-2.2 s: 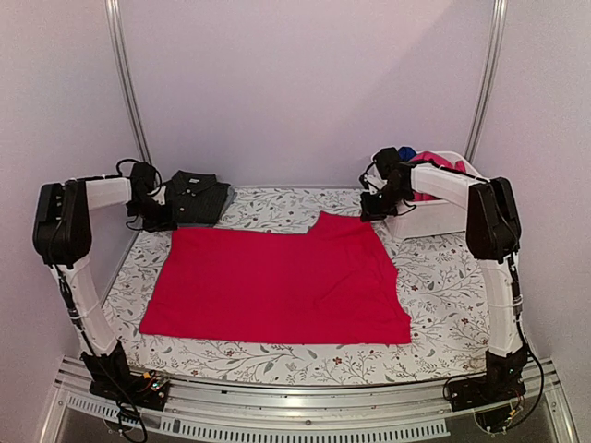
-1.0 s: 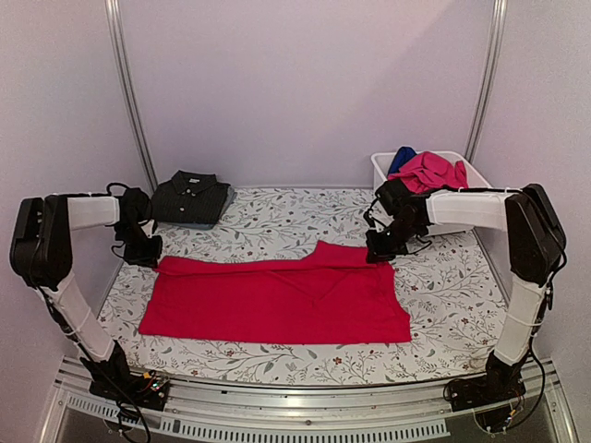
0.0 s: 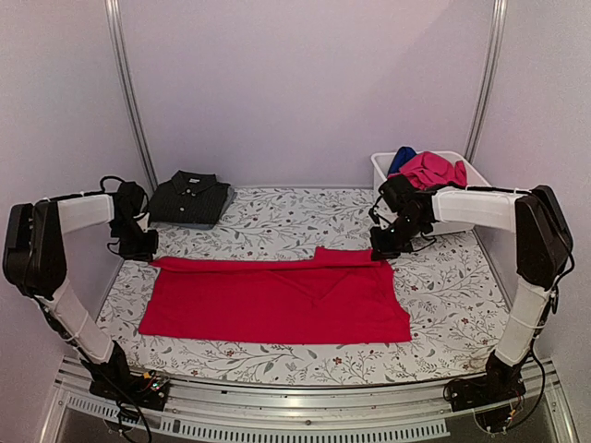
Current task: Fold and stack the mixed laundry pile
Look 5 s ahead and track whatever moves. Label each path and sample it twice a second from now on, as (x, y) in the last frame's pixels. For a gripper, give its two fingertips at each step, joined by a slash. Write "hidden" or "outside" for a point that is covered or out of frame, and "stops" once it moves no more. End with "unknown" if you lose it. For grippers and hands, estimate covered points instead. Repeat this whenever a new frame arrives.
robot's left gripper: (150, 260)/(150, 260) (149, 259)/(149, 259) (143, 264)/(154, 263) (149, 256)/(160, 253) (150, 254)/(161, 251) (152, 252)/(163, 249) (152, 254)/(163, 251) (152, 255)/(163, 251) (157, 259)/(166, 255) (162, 263)/(168, 260) (165, 259)/(165, 259)
robot's right gripper: (375, 257)/(375, 257) (379, 259)/(379, 259) (379, 254)/(390, 255) (378, 233)/(387, 233) (385, 253)/(394, 252) (387, 248)/(395, 248) (381, 257)/(389, 257) (379, 257)/(384, 257) stops

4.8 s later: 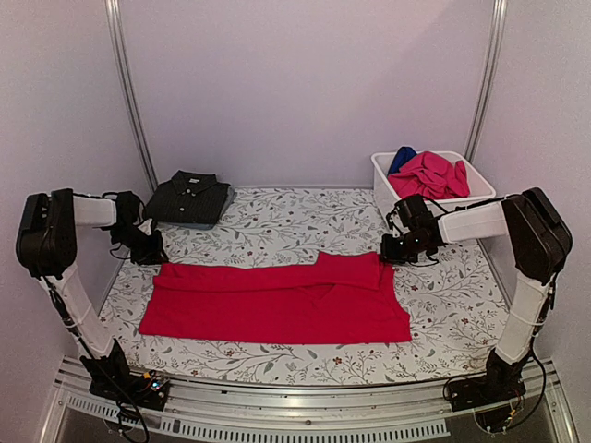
robot's left gripper: (164, 262)/(167, 260) (163, 260)/(167, 257) (164, 268)/(171, 264) (166, 256)/(166, 256) (166, 252)/(166, 252) (153, 243)/(165, 236) (162, 226)/(175, 219) stops
robot's right gripper: (383, 257)/(383, 257) (384, 257)/(384, 257) (384, 257)/(384, 257) (390, 250)/(390, 250) (390, 248)/(390, 248) (381, 241)/(393, 242) (343, 222)/(358, 221) (341, 249)/(355, 246) (341, 249)/(349, 245) (338, 244)/(338, 244) (334, 255)/(334, 255)

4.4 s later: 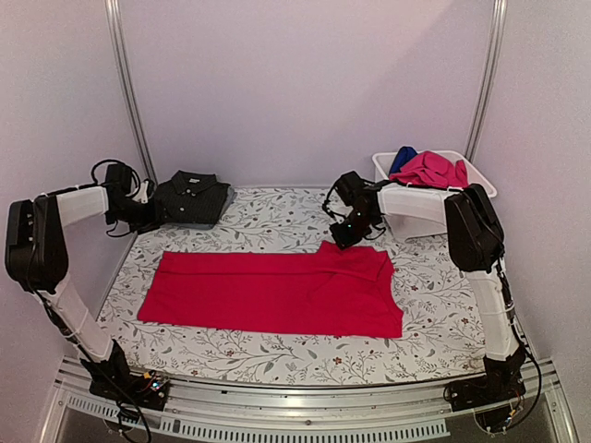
robot's left gripper: (160, 226)/(174, 219) (158, 226)/(172, 220) (157, 231)/(171, 225) (155, 231)/(171, 225) (157, 232)/(174, 226) (157, 234)/(174, 228) (157, 234)/(174, 228) (157, 234)/(174, 228) (153, 242)/(170, 236) (161, 252)/(176, 246) (173, 251)/(185, 247)
robot's right gripper: (339, 246)/(339, 246) (336, 249)/(336, 249) (319, 281)/(319, 281) (309, 293)/(320, 290) (293, 270)/(303, 266) (295, 303)/(305, 297) (301, 309)/(307, 304) (308, 307)/(309, 306) (317, 316)/(317, 315) (297, 291)/(308, 283) (283, 271)/(291, 269)

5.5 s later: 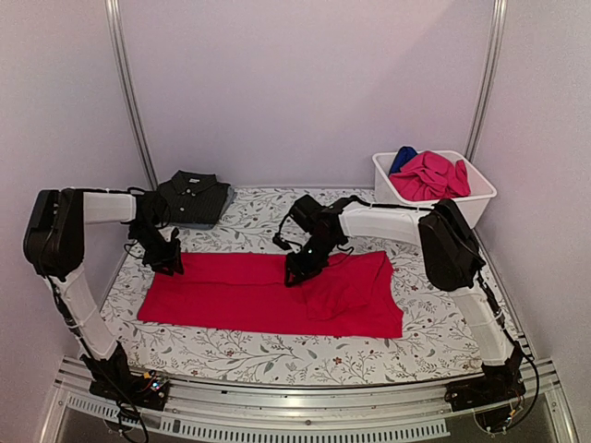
red t-shirt: (275, 293) (275, 293) (270, 291) (261, 286) (253, 279) (249, 275) (248, 272) (254, 269) (258, 282) (258, 282) (262, 280)
robot's left gripper: (174, 274)/(183, 272) (180, 244)/(193, 241) (201, 245)/(214, 244) (177, 271)/(189, 268) (153, 267)/(166, 261) (199, 262)/(211, 263) (204, 277)/(215, 279) (218, 301)/(226, 305) (263, 319)/(270, 325) (256, 257)/(267, 260) (230, 253)/(242, 255)
robot's right gripper: (287, 286)/(294, 283) (309, 288)/(319, 284) (341, 301)/(352, 298) (330, 289)/(342, 286) (308, 244)/(323, 240) (340, 285)/(353, 283) (344, 256)/(354, 254) (340, 232)/(355, 228) (340, 214)/(355, 211) (323, 238)/(333, 237) (331, 242)/(337, 242)

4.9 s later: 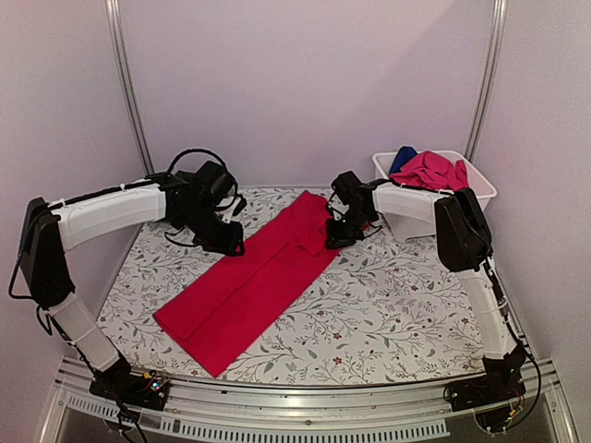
red t-shirt: (260, 281) (280, 268) (284, 282) (286, 289) (292, 282) (305, 268) (306, 268) (307, 269) stops
robot's left gripper: (231, 251)/(243, 254) (233, 288)/(242, 294) (251, 325)/(258, 330) (269, 302)/(276, 307) (245, 285)/(254, 288) (251, 286)/(264, 289) (244, 300)/(255, 300) (268, 327)/(273, 328) (270, 331)/(278, 334) (239, 347)/(248, 346) (252, 349)/(259, 347)
robot's right gripper: (330, 247)/(336, 247) (343, 223)/(349, 223) (341, 213)/(352, 214) (313, 257)/(324, 255) (323, 255)/(333, 254) (332, 233)/(343, 232) (306, 262)/(318, 260) (316, 312)/(327, 310) (326, 315)/(338, 312) (358, 348)/(373, 349) (347, 351)/(358, 353)

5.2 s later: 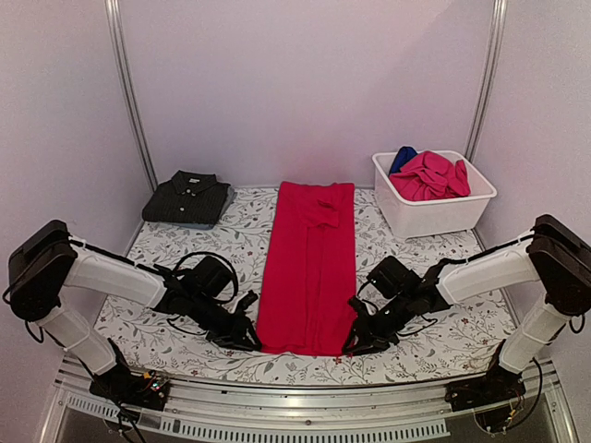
red t-shirt: (310, 270) (311, 276) (312, 282) (312, 277) (313, 261) (314, 247) stops
robot's left gripper: (254, 348)/(261, 347) (256, 345)/(262, 344) (260, 357)/(260, 357) (269, 327)/(269, 327) (275, 279)/(275, 279) (276, 244)/(276, 244) (280, 233)/(280, 233) (254, 236)/(266, 231) (288, 274)/(298, 270) (267, 294)/(274, 287) (248, 281)/(254, 279)
robot's right gripper: (344, 352)/(353, 354) (348, 354)/(350, 354) (351, 367)/(351, 367) (344, 345)/(344, 345) (348, 296)/(348, 296) (349, 255)/(350, 255) (346, 242)/(347, 242) (344, 240)/(358, 244) (309, 278)/(320, 281) (325, 299)/(333, 304) (352, 293)/(362, 297)

